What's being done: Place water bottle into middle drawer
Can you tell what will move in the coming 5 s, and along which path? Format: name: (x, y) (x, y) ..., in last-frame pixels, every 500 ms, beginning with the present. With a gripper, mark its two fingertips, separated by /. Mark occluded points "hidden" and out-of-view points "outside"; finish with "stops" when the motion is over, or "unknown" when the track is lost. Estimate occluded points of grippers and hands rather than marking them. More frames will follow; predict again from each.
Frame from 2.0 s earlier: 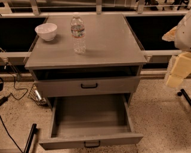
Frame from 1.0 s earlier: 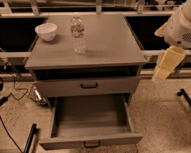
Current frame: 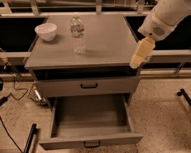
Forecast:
robot gripper with yellow fingers: (132, 67)/(138, 30) (123, 60)/(132, 30) (118, 58)/(128, 30) (112, 53)/(123, 28) (105, 47)/(118, 25) (98, 43)/(110, 22) (90, 39)/(102, 19) (82, 36)/(93, 17) (76, 38)/(86, 19) (73, 40)/(81, 21) (72, 42)/(80, 22)

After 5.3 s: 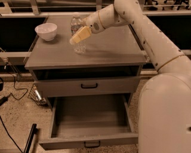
clear plastic water bottle: (78, 34) (78, 34) (78, 33) (78, 33) (78, 33) (79, 31) (83, 26) (87, 25) (89, 26) (90, 28) (94, 34)
robot gripper with yellow fingers: (71, 42)/(79, 22) (70, 43)/(78, 24) (69, 41)/(74, 27) (70, 39)/(73, 30) (70, 38)/(73, 30) (72, 37)/(74, 29) (75, 33)/(77, 25) (81, 34)/(81, 24) (83, 36)/(84, 25) (84, 38)/(84, 27) (87, 45)/(87, 33)

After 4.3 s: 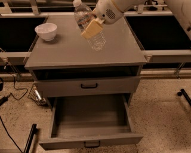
clear plastic water bottle: (89, 26) (93, 32) (97, 42) (101, 55) (103, 68) (102, 76) (100, 85) (99, 94) (98, 103) (97, 107) (97, 110)
robot gripper with yellow fingers: (82, 36)/(83, 25) (86, 43)/(86, 31) (91, 54)/(90, 42) (95, 66)/(94, 54) (97, 77)/(96, 66) (95, 85)/(95, 74) (94, 93)/(94, 83) (93, 101)/(93, 91) (93, 110)/(92, 100) (93, 113)/(92, 103) (93, 116)/(92, 107)

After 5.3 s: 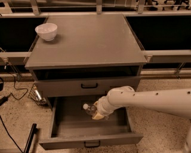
clear plastic water bottle: (96, 112) (97, 116) (97, 116) (96, 115) (95, 115) (95, 115) (95, 115) (94, 115) (94, 117) stops
robot gripper with yellow fingers: (93, 118)/(92, 109) (93, 122)/(92, 113) (92, 121)/(92, 112) (91, 120)/(92, 112) (90, 119)/(92, 111) (90, 119)/(92, 111) (90, 119)/(91, 111) (89, 119)/(91, 112) (88, 120)/(90, 113) stops

